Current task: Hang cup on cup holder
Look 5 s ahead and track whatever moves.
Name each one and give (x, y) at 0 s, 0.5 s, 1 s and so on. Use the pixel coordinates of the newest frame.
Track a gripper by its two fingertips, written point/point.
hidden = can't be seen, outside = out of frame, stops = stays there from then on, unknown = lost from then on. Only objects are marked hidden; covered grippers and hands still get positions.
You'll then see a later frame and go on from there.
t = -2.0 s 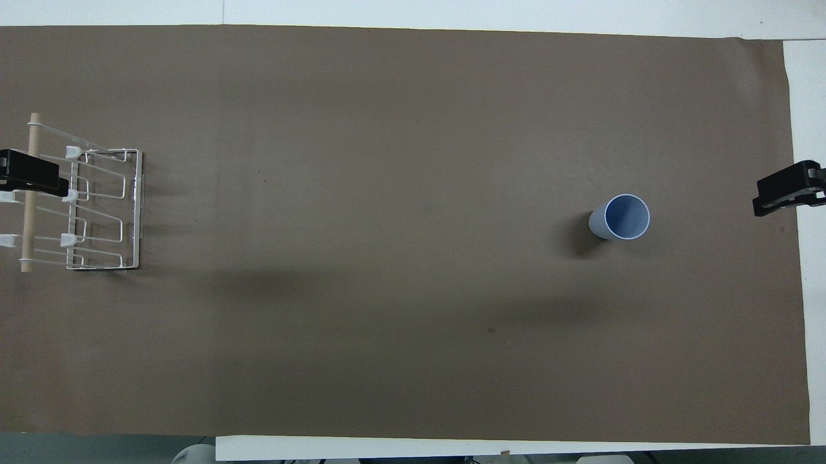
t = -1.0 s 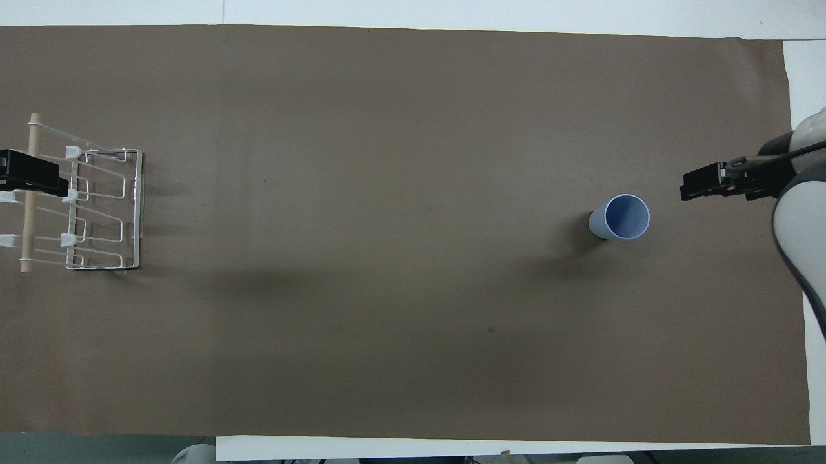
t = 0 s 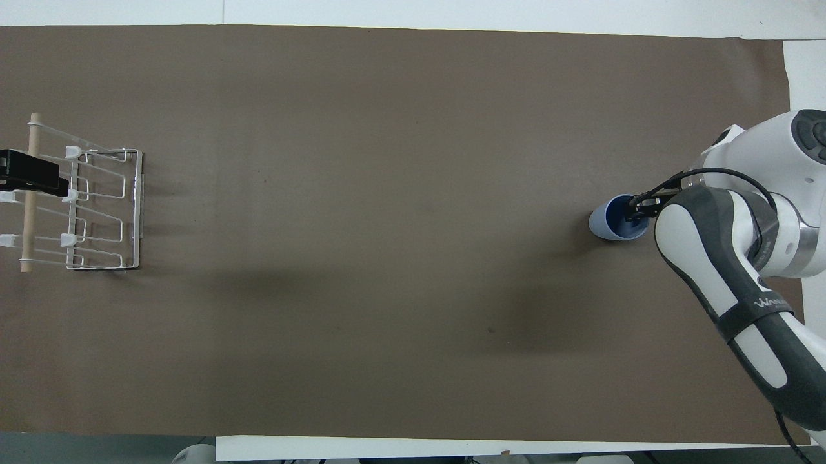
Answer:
blue plastic cup: (619, 218) (618, 217) (571, 191) (453, 182) (337, 182) (297, 181) (291, 185) (290, 187) (291, 187) (294, 186) (300, 184)
robot's left gripper: (51, 187)/outside (51, 187)/outside (51, 187)/outside (50, 191)/outside (98, 183)/(30, 209) (174, 159)/(138, 219) (201, 142)/(186, 213) (251, 151)/(242, 220) (273, 151)/(267, 220) (286, 153)/(282, 218) (292, 156)/(289, 210)
robot's right gripper: (657, 212)/(625, 214) (639, 213)/(637, 213) (598, 190)/(595, 190) (476, 189)/(474, 188) (368, 193)/(366, 192) (324, 196)/(322, 195) (324, 199)/(323, 198) (320, 203)/(318, 201) (321, 203)/(319, 201) stops

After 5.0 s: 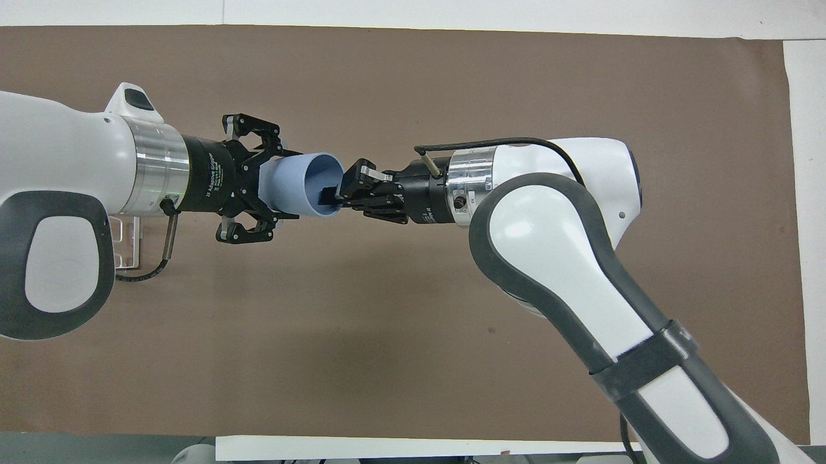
blue plastic cup: (301, 184) (308, 187) (261, 203) (137, 185) hidden hidden (21, 122) (34, 127) (37, 126) (48, 133) hidden
robot's left gripper: (292, 156)/(289, 210) (298, 159)/(295, 213) (245, 176)/(239, 226) (103, 153)/(94, 203) outside outside (21, 99)/(3, 142) (32, 108)/(16, 151) (33, 105)/(18, 147) (44, 112)/(27, 152) (57, 118)/(31, 166)
robot's right gripper: (326, 199)/(324, 198) (342, 188)/(324, 173) (514, 153)/(483, 125) (662, 164)/(610, 157) (799, 176)/(725, 174) (820, 198)/(743, 195) (822, 203)/(744, 198) stops

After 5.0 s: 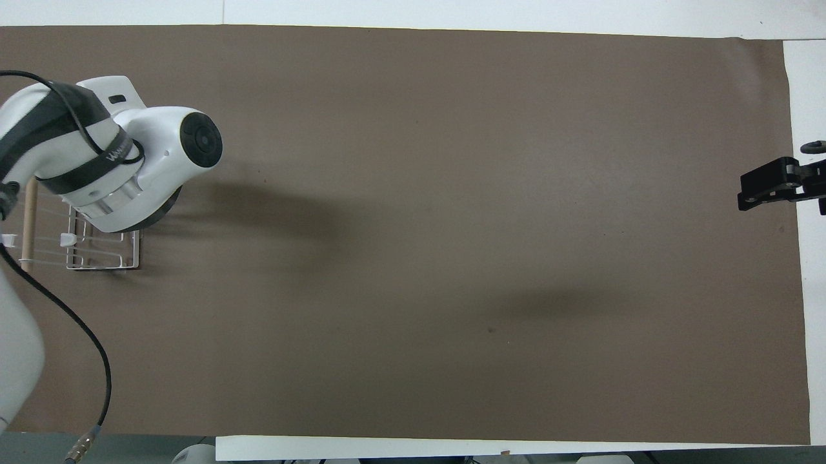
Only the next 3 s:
robot's left gripper: (57, 118)/(32, 166) (42, 87)/(6, 138) (49, 97)/(2, 144) (81, 151)/(15, 178) (55, 169)/outside (39, 179)/outside (51, 176)/outside

